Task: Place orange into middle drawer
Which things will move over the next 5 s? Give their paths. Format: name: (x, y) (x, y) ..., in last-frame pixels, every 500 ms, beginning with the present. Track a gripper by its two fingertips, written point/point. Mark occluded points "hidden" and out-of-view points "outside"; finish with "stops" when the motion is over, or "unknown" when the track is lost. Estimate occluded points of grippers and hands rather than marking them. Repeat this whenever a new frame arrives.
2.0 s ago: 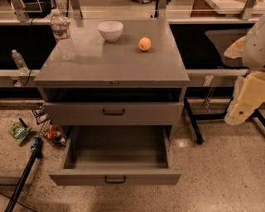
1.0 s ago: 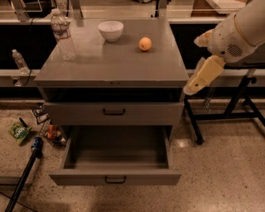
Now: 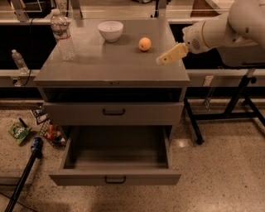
robot gripper with yellow fingers: (158, 61)/(183, 31) (154, 60)/(179, 29) (150, 56)/(175, 27) (149, 54)/(175, 27) (144, 52)/(169, 28) (136, 50)/(162, 29) (132, 49)/(158, 30) (130, 48)/(156, 31) (131, 47)/(153, 34) (136, 45)/(148, 37) (136, 44)/(145, 38)

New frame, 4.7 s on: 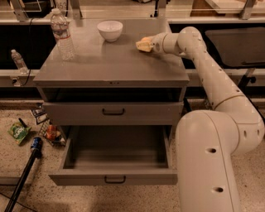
orange: (146, 43) (145, 43) (141, 44) (138, 52) (137, 55) (136, 63) (135, 72) (137, 90) (138, 109) (140, 120) (137, 126)
robot gripper with yellow fingers: (137, 45)/(146, 38) (136, 44)/(145, 37) (132, 46)/(141, 38) (129, 55)/(138, 46) (128, 58)/(138, 47) (126, 67)/(136, 56) (125, 75)/(135, 65) (126, 94)/(136, 84) (128, 112)/(137, 102) (129, 123)/(139, 114) (127, 129)/(136, 120)

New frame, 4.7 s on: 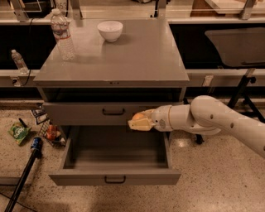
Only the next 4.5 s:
orange: (140, 120) (135, 129) (135, 136) (135, 145) (134, 149) (131, 151) (129, 151) (128, 152) stops
robot gripper with yellow fingers: (129, 123)/(139, 114) (126, 132)/(135, 123) (126, 139)/(135, 130) (127, 148)/(136, 138) (126, 153)/(134, 143) (124, 154)/(131, 144) (122, 154)/(129, 145) (122, 154)/(129, 144) (124, 151)/(131, 141) (126, 147)/(133, 138)

